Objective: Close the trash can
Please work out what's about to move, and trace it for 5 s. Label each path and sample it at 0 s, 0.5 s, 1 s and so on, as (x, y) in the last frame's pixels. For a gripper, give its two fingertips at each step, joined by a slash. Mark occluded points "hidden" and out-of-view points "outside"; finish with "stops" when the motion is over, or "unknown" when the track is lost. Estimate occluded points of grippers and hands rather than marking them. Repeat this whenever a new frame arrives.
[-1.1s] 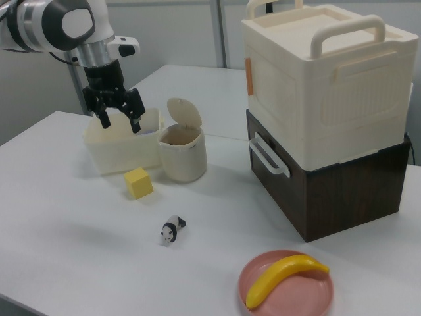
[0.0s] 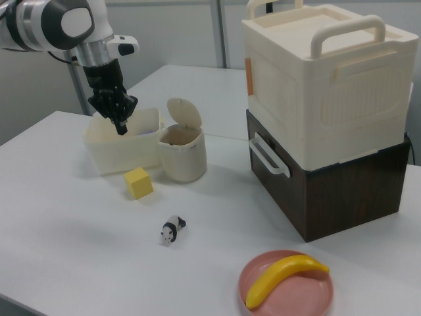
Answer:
small cream trash can: (182, 145) (182, 145) (182, 145) (182, 145) (182, 145) (182, 145) (182, 145) (182, 150) (182, 152) stops
gripper: (124, 133)/(124, 133) (133, 121)/(133, 121) (152, 101)/(152, 101) (169, 80)/(168, 80) (180, 83)/(180, 83) (182, 91)/(182, 91) (184, 97)/(184, 97) (184, 114)/(184, 114) (180, 132)/(179, 132) (179, 139)/(179, 139) (168, 131)/(168, 131)

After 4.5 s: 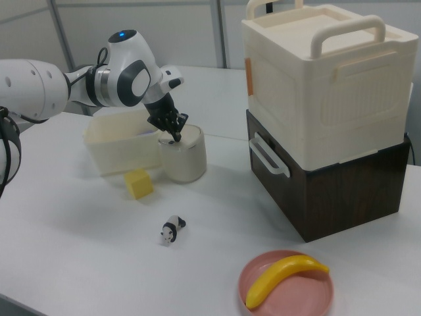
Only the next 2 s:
gripper: (179, 139)/(179, 139) (169, 132)/(169, 132) (146, 130)/(144, 129) (142, 126)/(132, 125) (148, 122)/(120, 120)

